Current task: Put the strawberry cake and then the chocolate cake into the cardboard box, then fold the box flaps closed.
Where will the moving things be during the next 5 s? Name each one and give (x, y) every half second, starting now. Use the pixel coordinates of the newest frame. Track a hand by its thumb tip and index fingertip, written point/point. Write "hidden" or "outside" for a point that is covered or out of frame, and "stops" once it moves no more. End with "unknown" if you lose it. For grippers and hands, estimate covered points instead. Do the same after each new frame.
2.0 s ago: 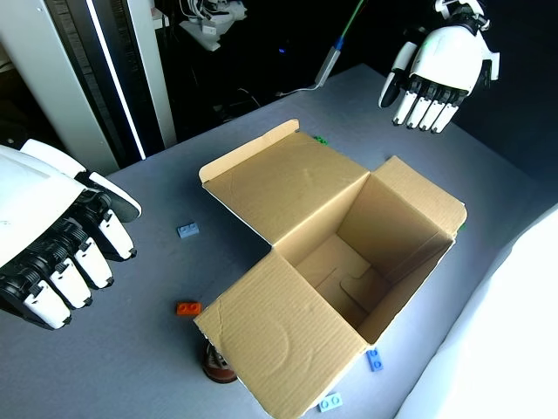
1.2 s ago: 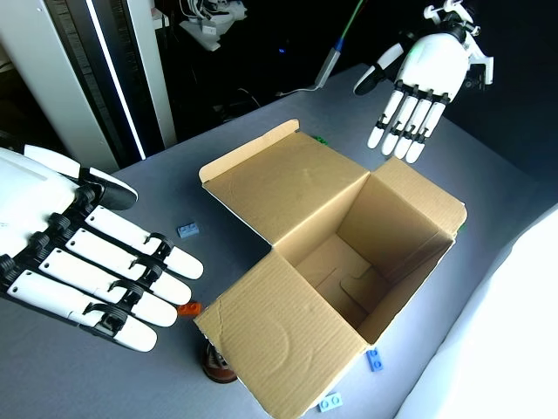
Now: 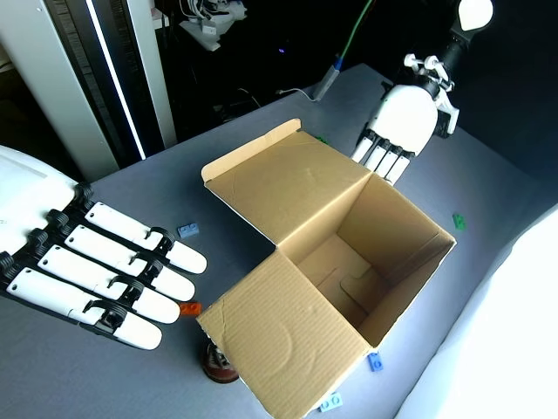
right robot hand: (363, 148)/(346, 175) (375, 161)/(364, 187) (402, 163)/(404, 192) (392, 162)/(396, 190) (384, 161)/(386, 185) (385, 174)/(387, 195) (386, 186)/(387, 205) (387, 188)/(388, 206) (387, 190)/(389, 206) (392, 183)/(395, 199) (400, 170)/(405, 189)

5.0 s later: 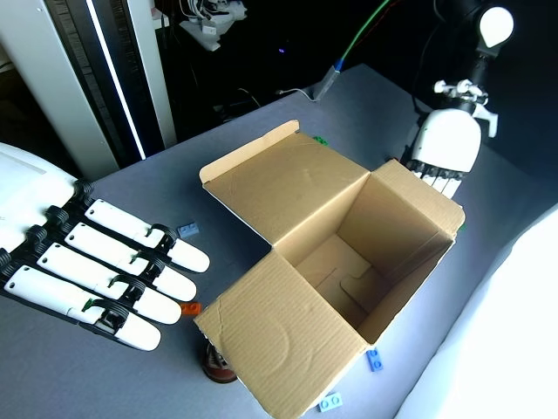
pink strawberry cake: hidden (431, 161) (457, 147) (461, 141) (451, 146) (440, 159) (415, 194) (380, 243) (345, 292) (336, 304) (342, 310)
left robot hand: (108, 224)/(207, 264) (108, 226)/(206, 265) (109, 223)/(208, 263) (109, 223)/(208, 263) (109, 223)/(208, 264) (108, 224)/(207, 264) (119, 240)/(208, 294) (136, 267)/(209, 343) (153, 293)/(211, 392) (184, 306)/(239, 405) (212, 316)/(258, 409)
right robot hand: (400, 170)/(405, 189) (417, 160)/(423, 176) (442, 147)/(450, 166) (446, 141)/(453, 159) (434, 148)/(439, 164) (419, 158)/(411, 181) (398, 163)/(388, 202) (373, 166)/(368, 226) (348, 168)/(347, 250) (359, 166)/(378, 257) (402, 138)/(433, 210)

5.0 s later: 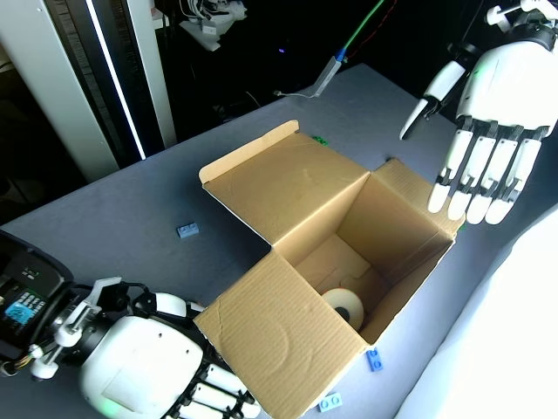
brown chocolate cake: hidden hidden hidden hidden (168, 346) (222, 309) hidden hidden hidden hidden hidden
left robot hand: (212, 316)/(258, 409) (215, 320)/(255, 399) (201, 324)/(232, 388) (187, 327)/(210, 377) (173, 331)/(188, 366) (209, 296)/(253, 329) (260, 237)/(321, 262) (321, 192)/(365, 211) (333, 213)/(370, 235) (328, 206)/(400, 244) (284, 235)/(350, 318)
right robot hand: (402, 138)/(433, 210) (415, 124)/(447, 185) (404, 124)/(432, 180) (392, 123)/(416, 174) (381, 123)/(400, 168) (374, 126)/(393, 169) (370, 128)/(389, 170) (369, 130)/(388, 172) (369, 131)/(389, 173) (370, 132)/(392, 173) (376, 132)/(401, 173)

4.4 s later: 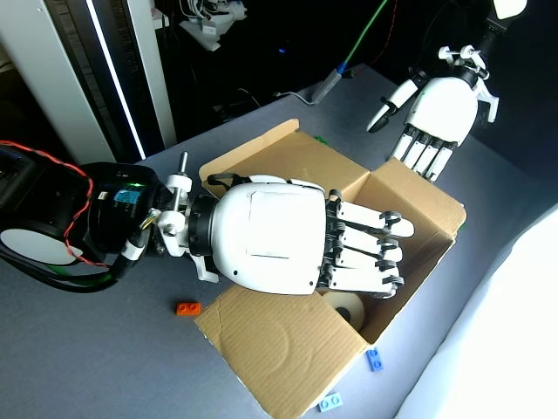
cardboard box: (326, 262) (327, 261) (328, 260) (330, 258) (329, 258) (323, 263) (328, 254) (332, 246) (335, 246) stops
left robot hand: (337, 200)/(411, 230) (293, 229)/(360, 303) (248, 259)/(309, 377) (189, 306)/(253, 417) (187, 294)/(227, 387) (202, 275)/(234, 349) (234, 261)/(285, 355) (264, 223)/(335, 304) (278, 214)/(348, 280) (288, 214)/(352, 269) (288, 212)/(352, 267)
right robot hand: (369, 132)/(390, 173) (375, 132)/(399, 173) (380, 133)/(409, 174) (396, 125)/(431, 170) (394, 113)/(425, 172) (367, 119)/(390, 184) (342, 133)/(356, 198) (333, 142)/(345, 206) (357, 140)/(379, 204) (387, 136)/(420, 201) (389, 133)/(412, 192)

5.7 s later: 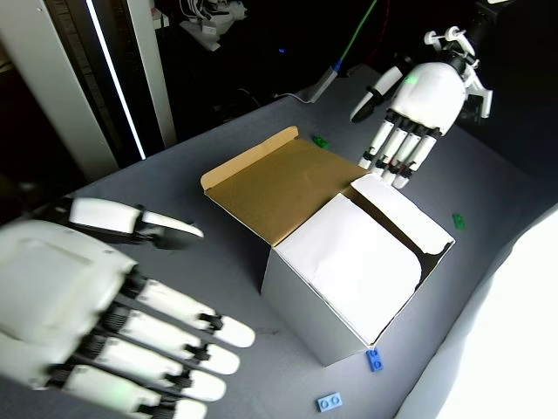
cardboard box: (333, 242) (333, 242) (332, 241) (332, 233) (338, 231) (346, 248) (354, 266) stops
left robot hand: (201, 237)/(252, 338) (162, 241)/(204, 352) (154, 248)/(194, 357) (157, 245)/(198, 354) (159, 244)/(201, 352) (159, 244)/(201, 351) (159, 244)/(201, 350) (160, 243)/(203, 348) (158, 244)/(200, 349) (157, 249)/(169, 334) (156, 254)/(145, 322)
right robot hand: (353, 120)/(359, 173) (323, 110)/(325, 159) (299, 99)/(296, 143) (297, 89)/(301, 124) (314, 92)/(330, 127) (335, 120)/(357, 170) (356, 148)/(383, 214) (352, 153)/(380, 217) (374, 146)/(410, 210) (379, 127)/(405, 171) (383, 112)/(401, 139)

